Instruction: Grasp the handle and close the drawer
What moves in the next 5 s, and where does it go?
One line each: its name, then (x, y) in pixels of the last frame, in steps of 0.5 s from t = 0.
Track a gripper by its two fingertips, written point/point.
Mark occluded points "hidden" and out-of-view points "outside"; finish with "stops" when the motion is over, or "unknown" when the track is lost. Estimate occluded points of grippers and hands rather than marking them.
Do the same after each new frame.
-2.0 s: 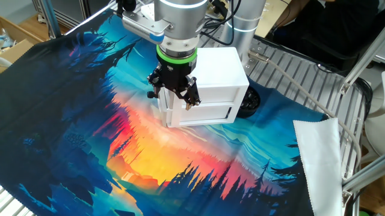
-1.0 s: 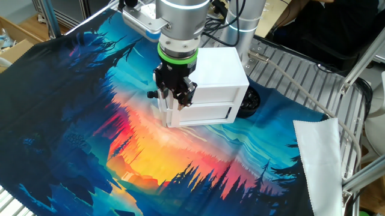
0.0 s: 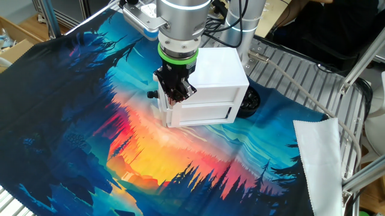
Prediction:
black two-finger gripper: (172, 105)/(162, 88) (172, 105)/(162, 88) (172, 105)/(162, 88) (172, 105)/(162, 88) (172, 105)/(162, 87) (172, 105)/(165, 87) (171, 105)/(167, 86) (169, 105)/(165, 86) (164, 106)/(160, 86) stops

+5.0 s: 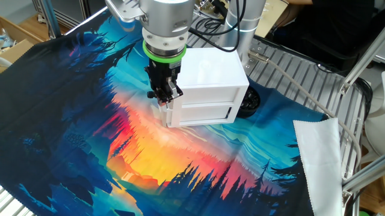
black two-finger gripper: (162, 106)/(158, 85) (161, 106)/(158, 85) (155, 104)/(152, 84) (152, 102)/(149, 82) (149, 97)/(146, 78) (147, 95)/(144, 76) stops

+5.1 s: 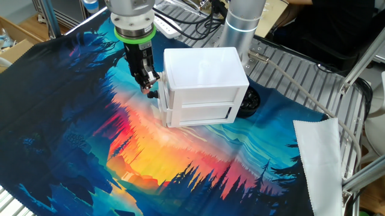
black two-finger gripper: (145, 93)/(143, 73) (145, 93)/(143, 73) (145, 93)/(144, 73) (145, 93)/(145, 73) (145, 94)/(145, 74) (145, 94)/(145, 74) (144, 92)/(144, 72) (140, 90)/(141, 70) (138, 87)/(138, 67) (138, 84)/(138, 65) (134, 80)/(134, 61)

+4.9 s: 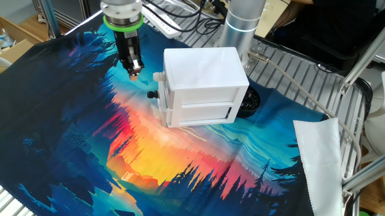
black two-finger gripper: (134, 80)/(134, 61) (137, 80)/(137, 61) (139, 82)/(138, 63) (141, 84)/(141, 65) (141, 87)/(141, 68) (141, 90)/(141, 71) stops

